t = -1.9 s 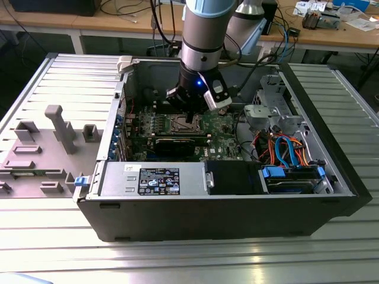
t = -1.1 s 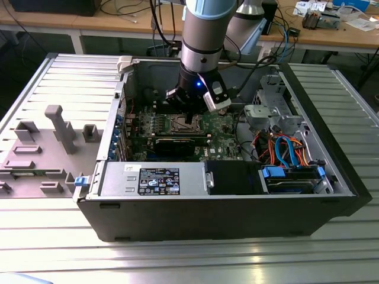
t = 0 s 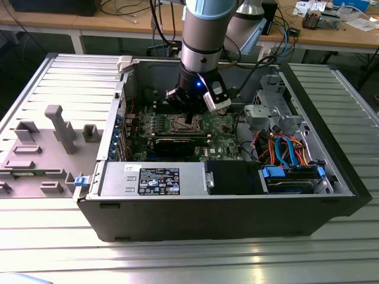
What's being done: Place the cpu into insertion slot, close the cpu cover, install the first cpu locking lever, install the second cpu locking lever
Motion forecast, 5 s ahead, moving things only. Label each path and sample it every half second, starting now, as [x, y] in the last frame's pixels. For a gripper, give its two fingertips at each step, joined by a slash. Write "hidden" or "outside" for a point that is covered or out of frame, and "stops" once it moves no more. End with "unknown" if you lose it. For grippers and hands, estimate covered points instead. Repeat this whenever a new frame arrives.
gripper: [189, 122]/[188, 122] [188, 122]/[188, 122] [187, 124]/[187, 124] [185, 125]/[184, 125] [184, 125]/[184, 125] [184, 125]/[184, 125] [183, 126]/[183, 126] [183, 127]/[183, 127] [180, 127]/[180, 127] [177, 127]/[177, 127] [175, 129]/[175, 129]

